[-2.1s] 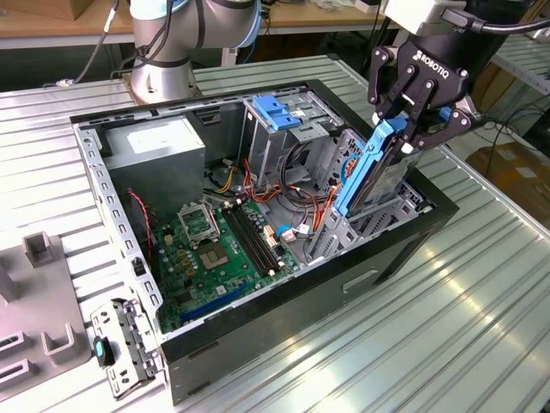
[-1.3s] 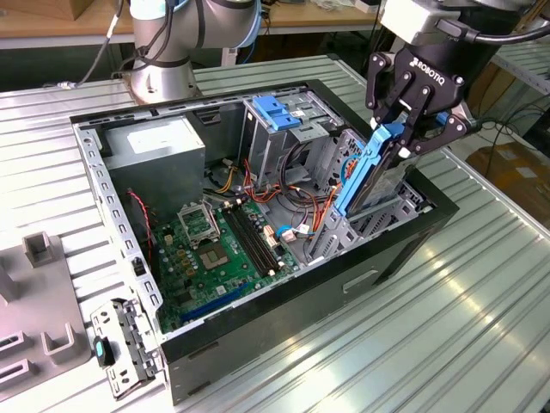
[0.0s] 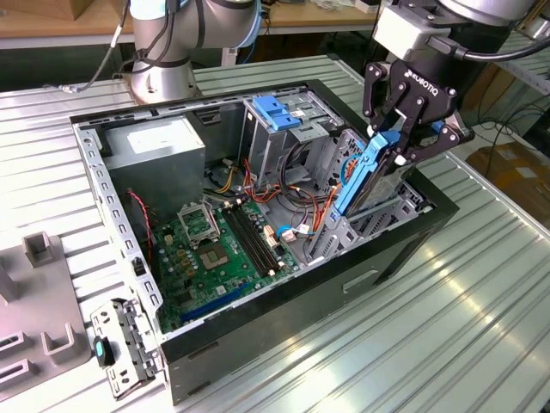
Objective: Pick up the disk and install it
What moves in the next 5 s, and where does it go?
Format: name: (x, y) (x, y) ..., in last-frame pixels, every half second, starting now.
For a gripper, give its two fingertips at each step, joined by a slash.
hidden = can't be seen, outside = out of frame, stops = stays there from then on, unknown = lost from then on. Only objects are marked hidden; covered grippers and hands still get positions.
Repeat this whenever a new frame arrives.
hard disk in blue caddy: (382, 171) (375, 184) (368, 196) (361, 209) (354, 221) (352, 226) stops
gripper: (374, 155)/(389, 169) (371, 150)/(393, 173) (369, 157)/(388, 176) (371, 168)/(380, 177) (373, 176)/(373, 176) (373, 176)/(373, 177) (372, 176)/(373, 177) (373, 176)/(373, 177) (377, 175)/(377, 175) (385, 172)/(385, 173) (392, 170)/(392, 170)

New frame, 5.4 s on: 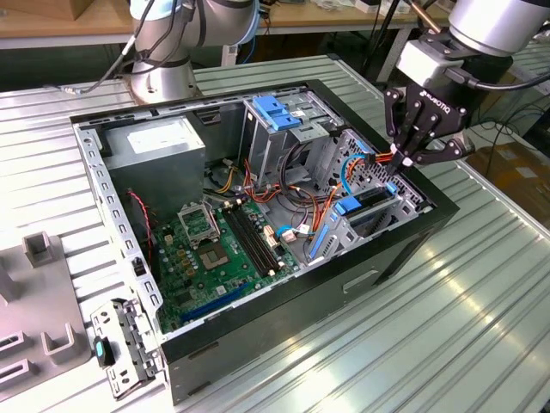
gripper: (396, 168)/(396, 169) (397, 168)/(398, 169) (401, 167)/(402, 167) (406, 164)/(406, 165) (406, 165)/(406, 165) (408, 164)/(408, 164) (411, 161)/(412, 161) (414, 158)/(415, 158) (416, 156)/(417, 157) stops

